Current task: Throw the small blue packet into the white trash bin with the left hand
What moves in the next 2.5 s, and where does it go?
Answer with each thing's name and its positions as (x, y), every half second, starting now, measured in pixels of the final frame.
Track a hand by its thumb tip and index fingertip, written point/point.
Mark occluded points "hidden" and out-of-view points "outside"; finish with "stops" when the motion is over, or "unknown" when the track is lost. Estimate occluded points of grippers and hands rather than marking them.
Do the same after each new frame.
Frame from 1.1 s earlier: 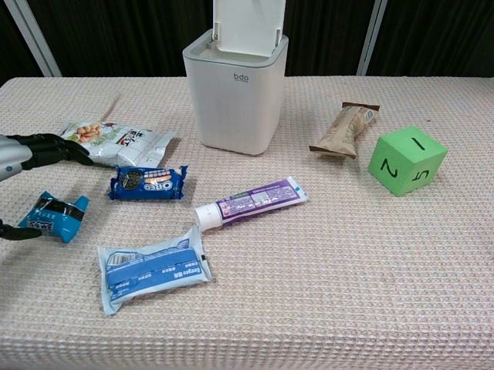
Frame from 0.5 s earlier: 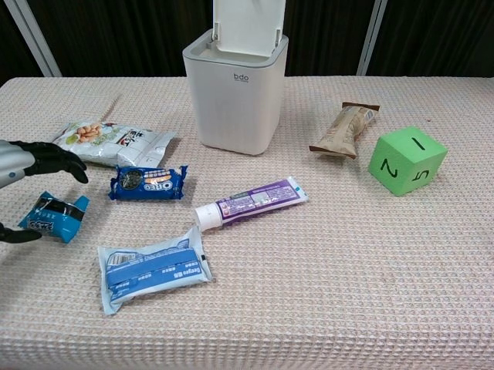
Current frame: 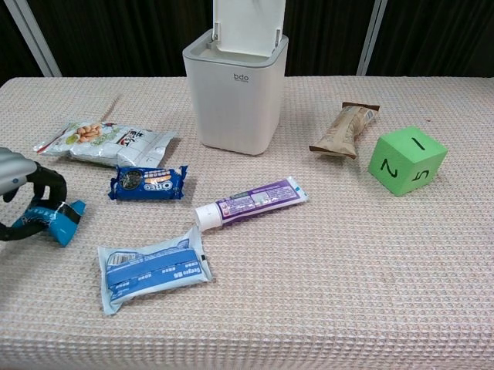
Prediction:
small blue packet: (50, 220) (33, 159) (91, 2) (207, 1) (241, 18) hidden
left robot hand: (45, 224)/(54, 207) (35, 163)/(40, 144) outside outside (242, 17)/(250, 3) (176, 28)/(191, 0)

